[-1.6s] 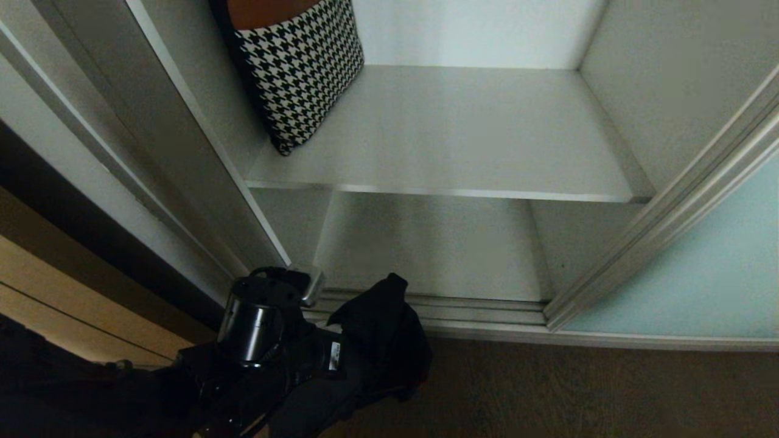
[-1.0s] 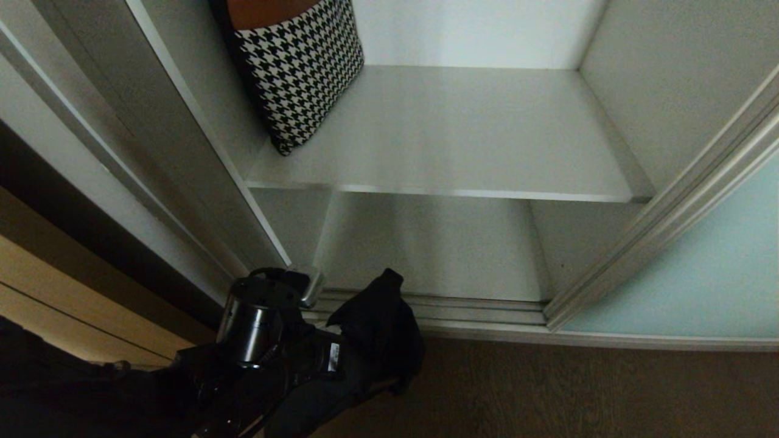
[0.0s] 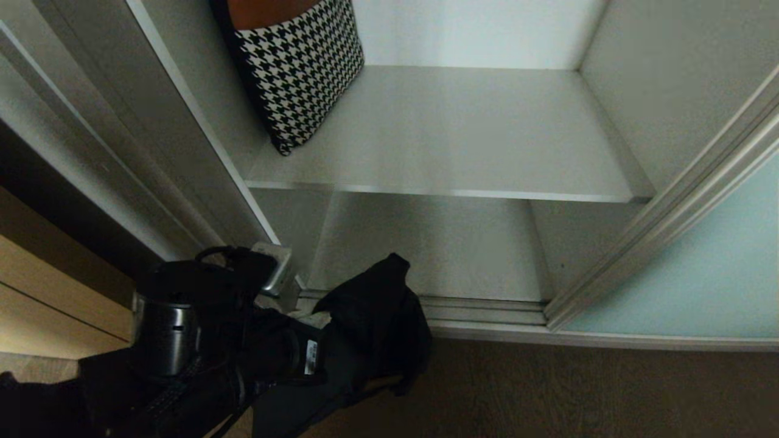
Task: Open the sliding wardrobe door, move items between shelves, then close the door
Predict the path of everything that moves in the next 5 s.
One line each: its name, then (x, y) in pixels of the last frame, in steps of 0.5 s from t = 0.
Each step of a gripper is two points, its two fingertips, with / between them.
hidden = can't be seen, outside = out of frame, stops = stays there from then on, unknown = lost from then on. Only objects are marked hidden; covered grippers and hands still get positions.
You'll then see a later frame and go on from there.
black fabric bag: (341, 354) (338, 317) (336, 279) (333, 206) (337, 147) (347, 118) (355, 90) (342, 63) (360, 70) (371, 68) (369, 64)
pale blue sliding wardrobe door: (704, 253) (704, 253) (704, 253) (704, 253) (704, 253) (704, 253) (704, 253) (704, 253) (704, 253) (705, 270) (712, 332)
robot's left gripper: (323, 306)/(324, 306) (316, 248)/(317, 249) (310, 191)/(311, 192) (299, 74)/(300, 74) outside outside outside outside outside outside outside

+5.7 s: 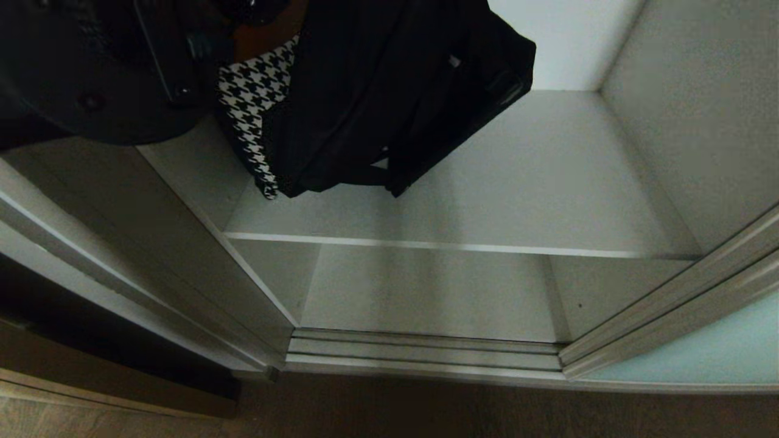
black fabric bag: (389, 77) (372, 78) (394, 113) (401, 123) (407, 125) (447, 157) (450, 159) (450, 159) (450, 159) (452, 153) (451, 148)
robot's left gripper: outside outside outside (389, 22)/(392, 22) (372, 10)/(422, 11) outside (346, 23)/(420, 26) (392, 118)/(404, 119) (408, 194)/(409, 194) (421, 200)/(422, 200) (410, 138)/(411, 138)

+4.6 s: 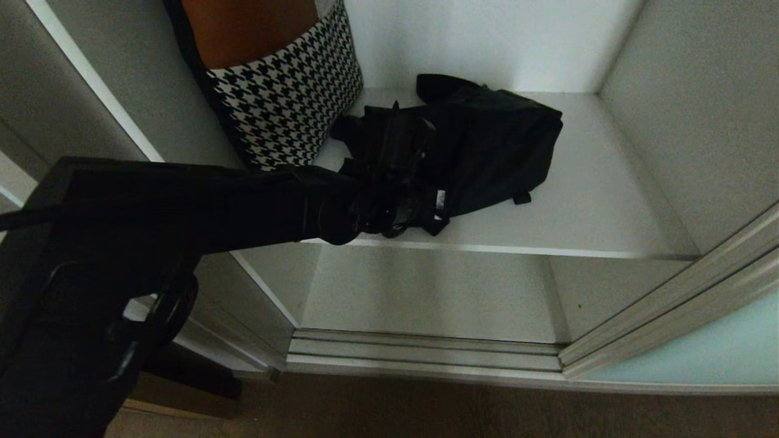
black fabric bag: (453, 152) (451, 148) (449, 143) (448, 141) (448, 141) (448, 141) (448, 141) (448, 141) (448, 141) (446, 134) (444, 126)
pale blue sliding wardrobe door: (713, 339) (713, 339) (713, 339) (713, 339) (713, 339) (713, 339) (713, 339) (713, 339) (713, 339) (712, 323) (710, 305)
robot's left gripper: (419, 193)/(420, 193) (409, 133)/(410, 133) (404, 116)/(405, 117) (320, 99)/(321, 99) (146, 114)/(148, 115) (7, 219)/(9, 220) outside outside outside stops

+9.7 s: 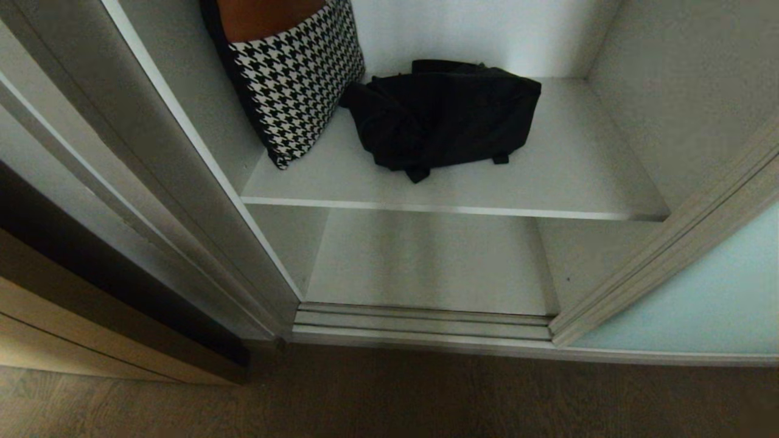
pale blue sliding wardrobe door: (708, 285) (709, 286) (710, 286) (709, 285) (703, 272) (696, 260) (691, 249) (689, 243) (689, 243) (689, 243) (682, 230)

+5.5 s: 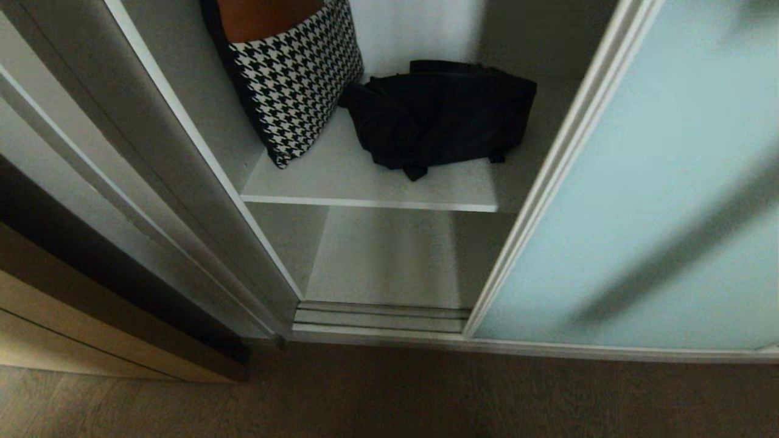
pale blue sliding wardrobe door: (658, 197) (595, 178) (526, 162) (469, 153) (453, 150) stops

